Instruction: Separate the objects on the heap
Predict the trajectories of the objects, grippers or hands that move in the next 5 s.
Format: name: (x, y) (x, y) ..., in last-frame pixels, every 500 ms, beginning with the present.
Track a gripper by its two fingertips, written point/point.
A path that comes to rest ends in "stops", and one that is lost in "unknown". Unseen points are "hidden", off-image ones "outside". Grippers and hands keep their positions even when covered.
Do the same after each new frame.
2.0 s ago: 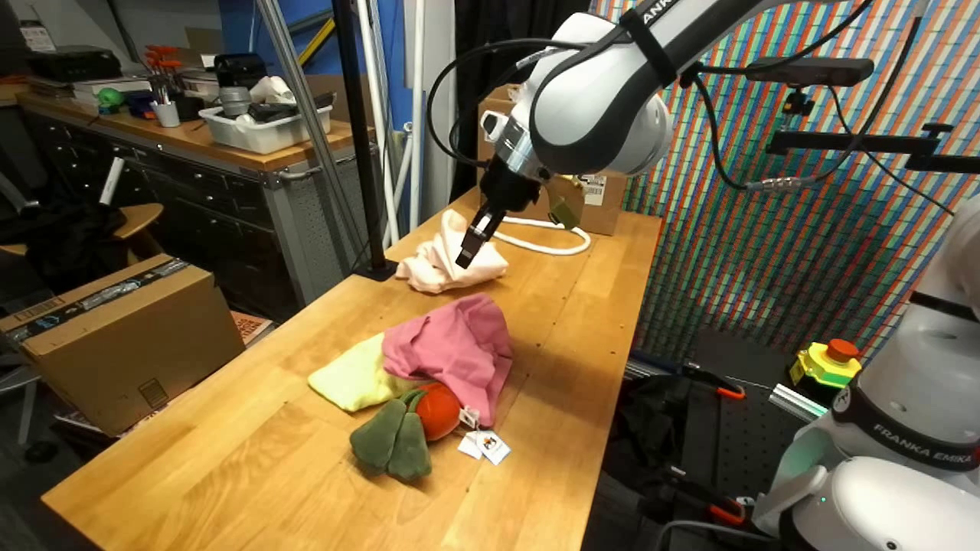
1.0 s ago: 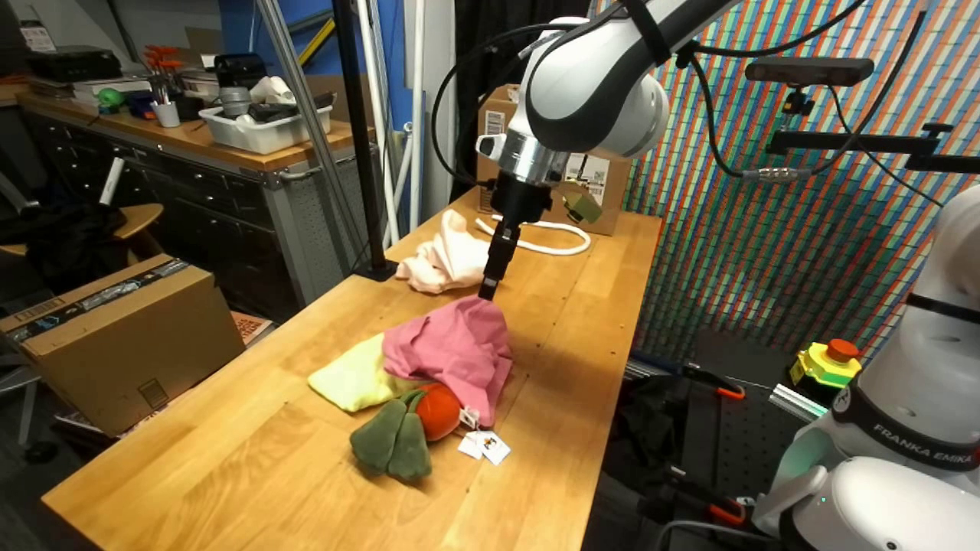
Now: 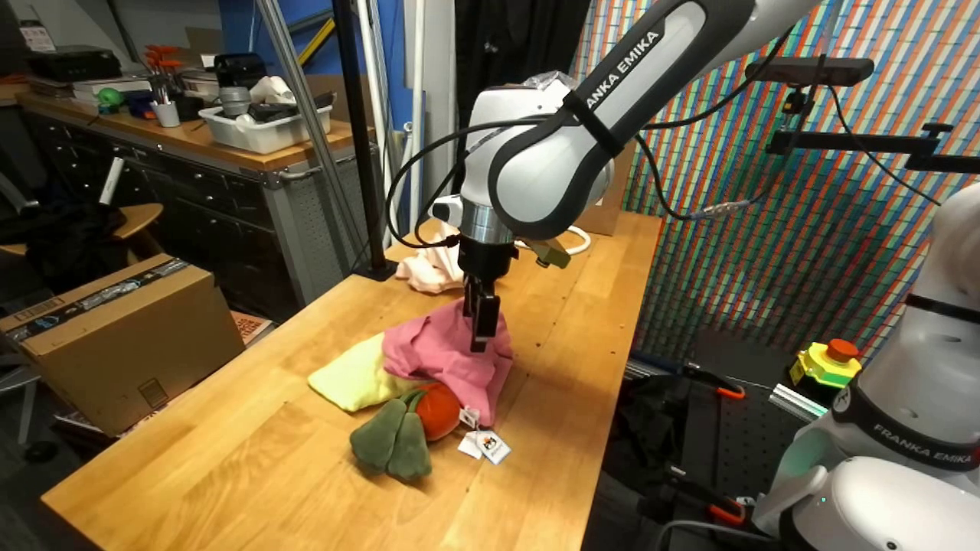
pink cloth: (455, 350) (455, 351) (455, 353) (455, 355) (456, 352) (469, 332) (499, 331) (521, 341) stops
yellow cloth: (369, 370) (369, 370) (369, 370) (369, 370) (374, 369) (398, 356) (424, 343) (438, 341) stops
gripper: (468, 316)/(477, 349) (459, 320)/(469, 354) (459, 331)/(469, 365) (462, 341)/(468, 364) (467, 347)/(468, 351) (484, 322)/(484, 326) (514, 318)/(514, 322) (537, 330)/(537, 334) (536, 321)/(536, 339) (518, 288)/(515, 321) (488, 289)/(499, 324)

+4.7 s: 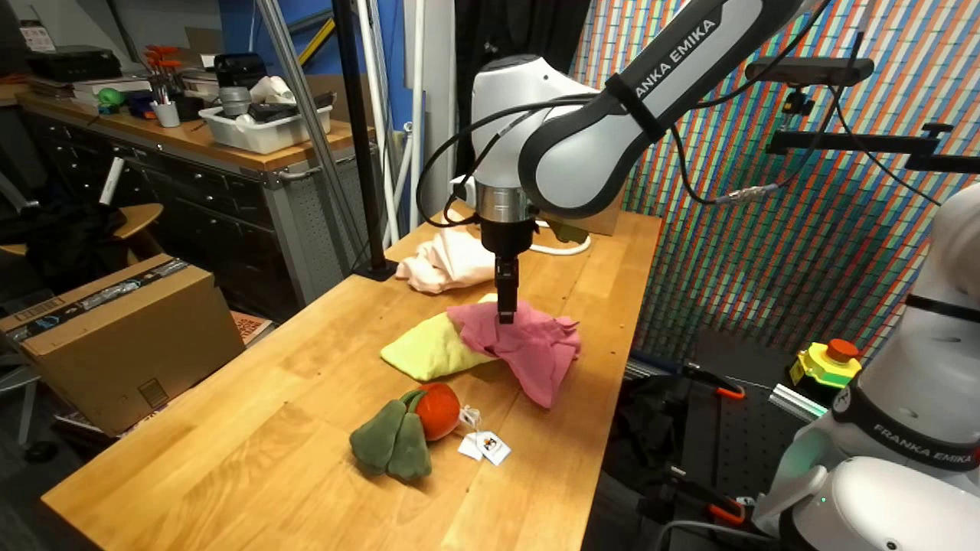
gripper: (504, 286)/(506, 320) (478, 300)/(496, 335) (458, 331)/(479, 368) (431, 345)/(450, 386) (416, 355)/(432, 397) (407, 360)/(417, 402) (412, 371)/(417, 413) (423, 386)/(427, 428) (429, 398)/(432, 434) (430, 412)/(431, 426) (427, 411)/(428, 420)

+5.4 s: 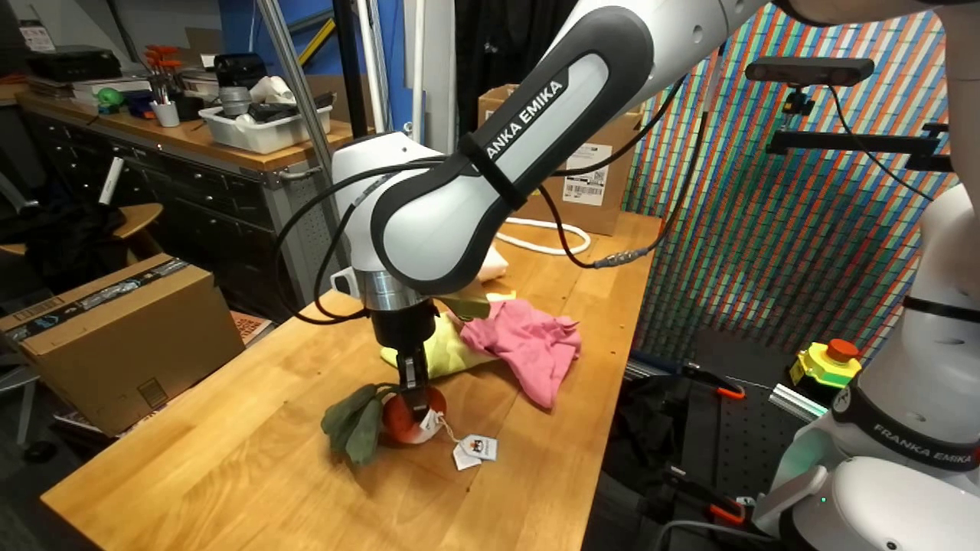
red plush radish with green leaves: (383, 419) (369, 375) (377, 299) (413, 226) (481, 207) (536, 208) (574, 222) (609, 235) (610, 247) (605, 265) (598, 274)
gripper: (423, 407)/(424, 415) (408, 368)/(407, 377) (411, 295)/(408, 303) (447, 227)/(442, 234) (513, 205)/(508, 211) (562, 207)/(557, 212) (602, 223)/(597, 228) (632, 234)/(627, 240) (632, 249)/(626, 254) (626, 270)/(621, 274) (617, 279)/(612, 284)

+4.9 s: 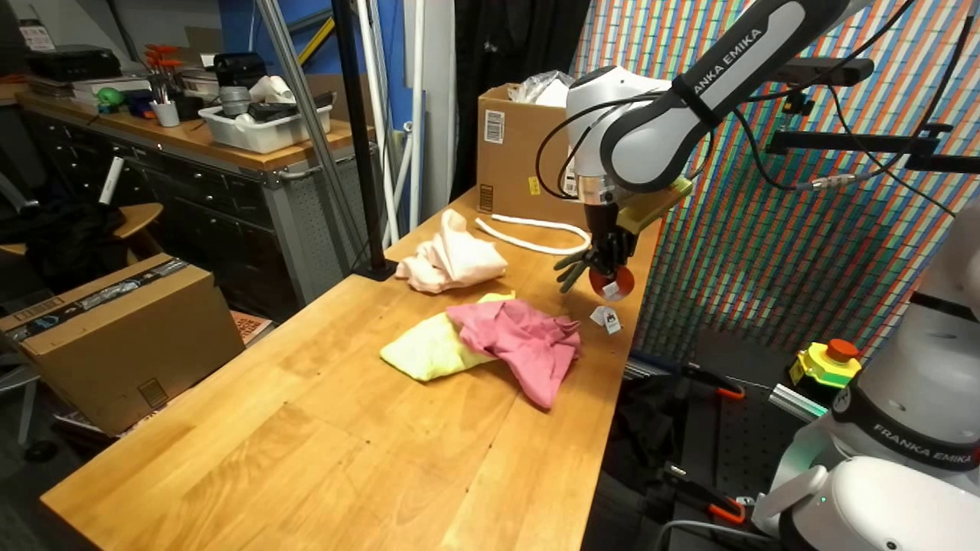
gripper: (618, 280)/(613, 284) (620, 273)/(614, 277) (618, 278)/(613, 282) (609, 290)/(604, 294) (610, 286)/(597, 296) (611, 269)/(583, 289) (591, 254)/(565, 274) (565, 262)/(552, 288) (540, 267)/(543, 301) (507, 278)/(526, 314) (464, 283)/(486, 319)

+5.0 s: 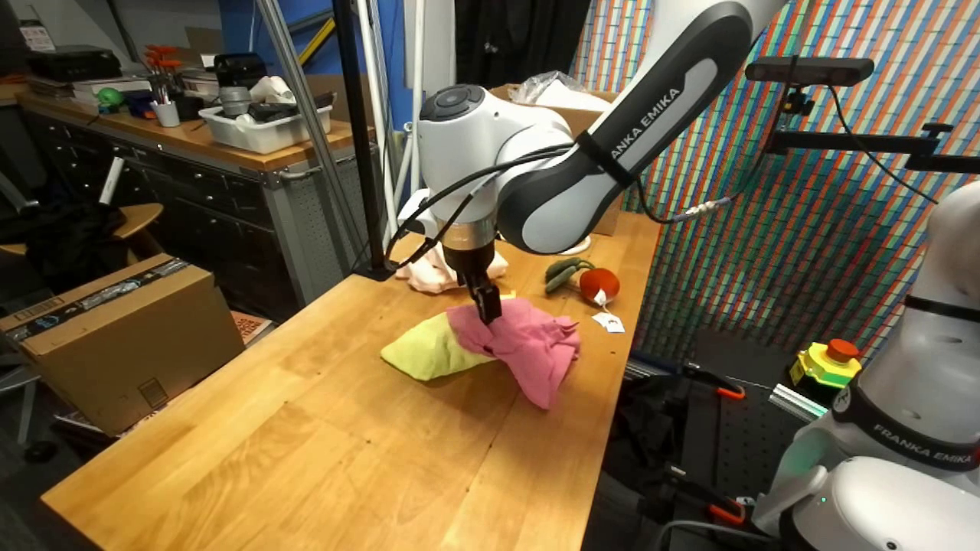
gripper: (464, 283)/(486, 319) (438, 304)/(461, 340) (413, 309)/(435, 346) (417, 315)/(437, 350) (425, 331)/(443, 364) (432, 338)/(450, 369) (437, 343)/(457, 372) (438, 345)/(459, 374) (441, 351)/(453, 367) (442, 355)/(444, 358) (430, 354)/(432, 358)

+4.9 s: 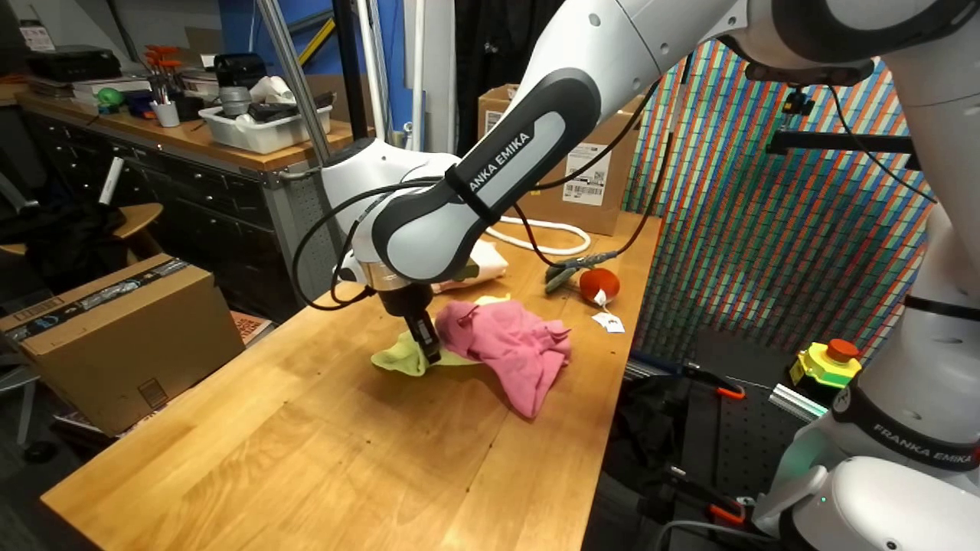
pink cloth: (510, 347) (488, 354) (461, 360) (454, 363) (451, 365) (442, 370) (433, 374) stops
yellow cloth: (430, 343) (409, 339) (382, 326) (373, 307) (383, 267) (387, 238) (391, 210) (384, 210) (372, 222) (361, 233) (357, 280)
gripper: (432, 354)/(434, 358) (408, 345)/(409, 348) (380, 320)/(380, 325) (371, 292)/(371, 297) (379, 250)/(378, 254) (374, 200)/(372, 204) (373, 172)/(371, 176) (368, 176)/(364, 180) (353, 175)/(350, 178) (341, 191)/(337, 193) (331, 241)/(327, 244)

